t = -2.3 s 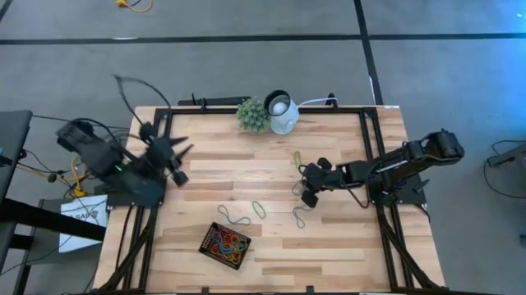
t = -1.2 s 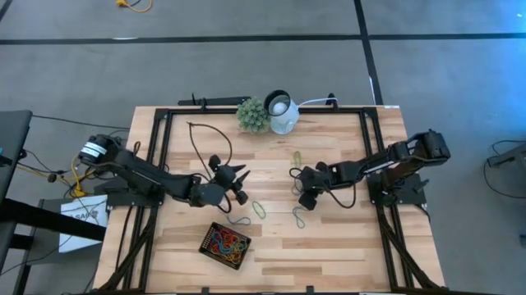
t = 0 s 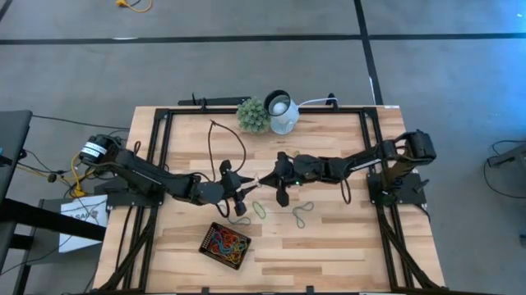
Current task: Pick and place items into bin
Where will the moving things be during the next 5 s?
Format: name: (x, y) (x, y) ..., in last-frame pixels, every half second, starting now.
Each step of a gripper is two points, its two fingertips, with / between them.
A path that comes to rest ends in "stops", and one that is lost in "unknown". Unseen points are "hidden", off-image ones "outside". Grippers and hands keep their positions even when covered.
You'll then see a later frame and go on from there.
gray rubber band: (257, 180) (258, 177) (259, 177) (249, 197) (234, 223) hidden hidden (232, 243) stops
gray rubber band: (302, 214) (302, 214) (302, 214) (302, 214) (302, 214) (302, 214) (302, 214) (302, 214) (302, 214) (284, 214) (267, 198)
robot's left gripper: (255, 180)/(257, 185) (257, 175)/(259, 180) (253, 177)/(253, 177) (252, 188)/(252, 188) (232, 234)/(232, 234) (230, 242)/(230, 242) (225, 245)/(226, 248) (235, 237)/(236, 241) (243, 222)/(245, 225) (245, 202)/(247, 205) (262, 197)/(264, 201)
robot's right gripper: (259, 184)/(259, 184) (257, 180)/(257, 180) (257, 180)/(257, 176) (267, 189)/(267, 185) (283, 208)/(282, 203) (281, 205)/(280, 201) (299, 207)/(298, 201) (301, 211)/(300, 204) (299, 210)/(299, 204) (286, 211)/(286, 211) (267, 195)/(267, 195)

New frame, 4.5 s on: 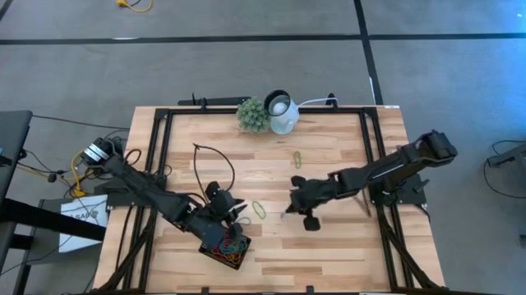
gray rubber band: (284, 214) (267, 198) (258, 196) (252, 193) hidden hidden (233, 243) stops
robot's left gripper: (245, 202)/(247, 205) (262, 197)/(264, 201) (261, 193)/(262, 196) (254, 198)/(254, 198) (228, 244)/(228, 244) (224, 251)/(224, 255) (225, 225)/(226, 230) (242, 199)/(243, 204) (244, 215)/(244, 220) (247, 215)/(247, 219) (234, 210)/(234, 210)
robot's right gripper: (286, 211)/(286, 211) (267, 195)/(267, 195) (260, 193)/(260, 192) (267, 198)/(266, 193) (273, 203)/(272, 198) (273, 203)/(272, 197) (274, 200)/(273, 195) (276, 196)/(276, 191) (281, 200)/(280, 195) (296, 171)/(297, 167) (299, 170)/(300, 166)

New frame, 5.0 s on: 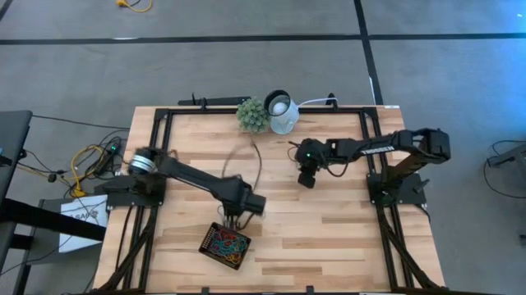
gray rubber band: (229, 216) (234, 210) hidden hidden hidden hidden (227, 245) (227, 245) hidden hidden hidden
green rubber band: (298, 160) (298, 160) (298, 160) (298, 160) hidden hidden hidden (276, 195) (275, 200) (273, 203) (271, 204)
robot's left gripper: (234, 210)/(234, 210) (232, 208)/(232, 208) (224, 250)/(224, 250) (226, 249)/(226, 249) (225, 247)/(226, 254) (244, 205)/(248, 211) (251, 184)/(256, 188) (258, 189)/(263, 192) (264, 198)/(268, 202) (266, 200)/(271, 204) (274, 201)/(279, 206)
robot's right gripper: (299, 170)/(300, 166) (295, 171)/(297, 167) (294, 165)/(296, 162) (298, 169)/(299, 165) (294, 169)/(295, 165) (295, 166)/(296, 163) (282, 174)/(282, 174) (276, 194)/(276, 193) (276, 201)/(276, 201) stops

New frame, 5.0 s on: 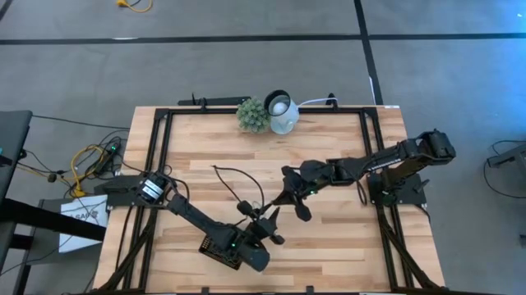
green rubber band: (271, 204) (274, 207) (272, 206) (268, 215) (237, 244) (231, 250) (232, 252) stops
robot's left gripper: (274, 201)/(279, 206) (275, 200)/(279, 205) (279, 202)/(280, 202) (267, 211)/(267, 211) (241, 235)/(241, 235) (223, 248)/(223, 248) (221, 245)/(223, 249) (213, 242)/(216, 249) (225, 218)/(229, 224) (245, 208)/(248, 216) (254, 211)/(257, 218)
robot's right gripper: (274, 204)/(274, 204) (275, 207)/(275, 207) (275, 205)/(275, 205) (282, 201)/(281, 199) (288, 205)/(287, 202) (287, 204)/(286, 201) (290, 211)/(289, 207) (275, 216)/(273, 211) (267, 219)/(265, 214) (265, 216)/(264, 211) (278, 206)/(277, 201)

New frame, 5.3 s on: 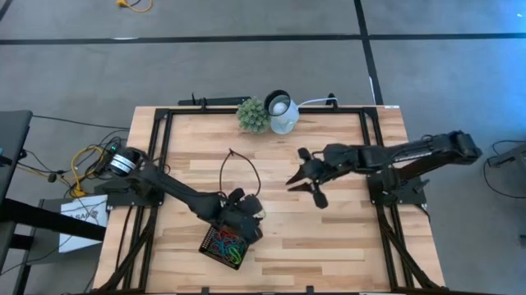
green rubber band: (259, 210) hidden hidden hidden hidden hidden hidden (224, 245) stops
robot's left gripper: (259, 212)/(262, 219) (262, 215)/(264, 220) (262, 216)/(262, 217) (243, 226)/(243, 226) (228, 249)/(228, 249) (225, 241)/(227, 244) (228, 242)/(232, 249) (223, 188)/(226, 197) (182, 144)/(187, 152) (203, 180)/(203, 189) (186, 179)/(184, 188)
robot's right gripper: (288, 190)/(286, 185) (290, 182)/(289, 177) (292, 182)/(291, 178) (298, 185)/(297, 181) (297, 183)/(297, 179) (297, 182)/(297, 178) (297, 183)/(297, 179) (303, 177)/(303, 173) (347, 164)/(345, 159) (366, 178)/(363, 172) (348, 180)/(345, 174)

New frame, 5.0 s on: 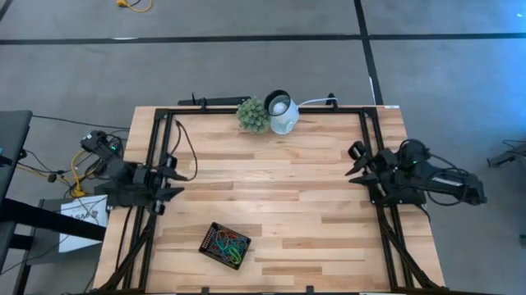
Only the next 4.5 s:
robot's left gripper: (186, 179)/(184, 188) (199, 182)/(198, 190) stops
robot's right gripper: (348, 180)/(345, 174) (340, 179)/(337, 174) (335, 181)/(333, 177) (331, 185)/(329, 181) stops

